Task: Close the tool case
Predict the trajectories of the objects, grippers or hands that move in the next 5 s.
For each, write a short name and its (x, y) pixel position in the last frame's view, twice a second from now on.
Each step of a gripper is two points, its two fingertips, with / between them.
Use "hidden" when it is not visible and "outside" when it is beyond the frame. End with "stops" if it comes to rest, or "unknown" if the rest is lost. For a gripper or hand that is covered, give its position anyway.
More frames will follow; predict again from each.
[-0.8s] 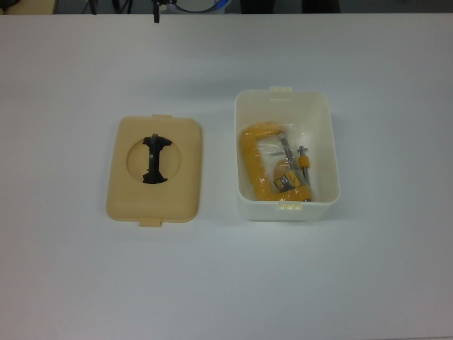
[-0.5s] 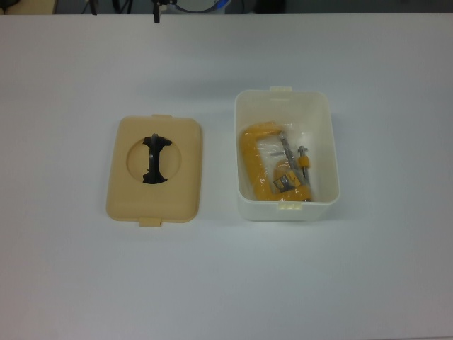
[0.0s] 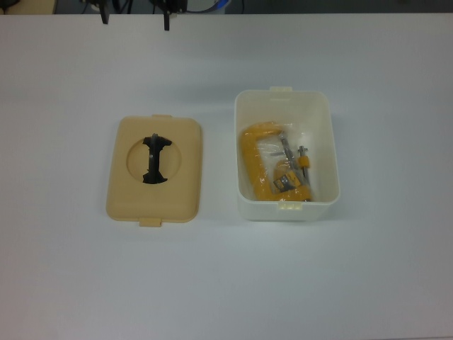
tan case lid with black handle: (155, 169) (155, 169) (155, 169) (155, 169) (155, 169) (155, 169) (159, 170) (159, 170) (145, 155) (144, 139) (171, 129)
gripper: (110, 22)/(165, 29) (111, 71)/(163, 78) (121, 108)/(167, 113) (122, 130)/(166, 137) (122, 134)/(162, 141) (128, 144)/(165, 150) (150, 150)/(173, 153) (158, 152)/(163, 153) (140, 147)/(145, 148) (139, 104)/(145, 105) (166, 98)/(172, 99)

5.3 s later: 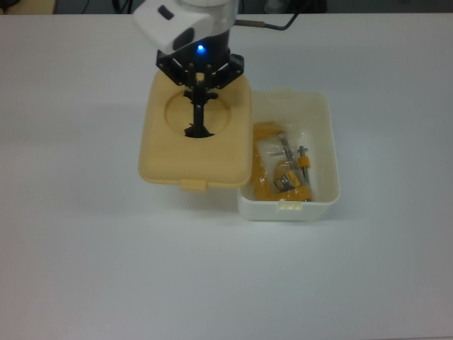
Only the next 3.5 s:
tan case lid with black handle: (197, 128) (239, 124) (268, 123) (279, 132) (289, 134) (289, 137) stops
gripper: (196, 98)/(203, 99) (237, 96)/(243, 96) (270, 96)/(276, 96) (279, 109)/(285, 109) (290, 107)/(296, 107) (293, 113)/(298, 113) (290, 115)/(305, 116) (276, 112)/(319, 115)

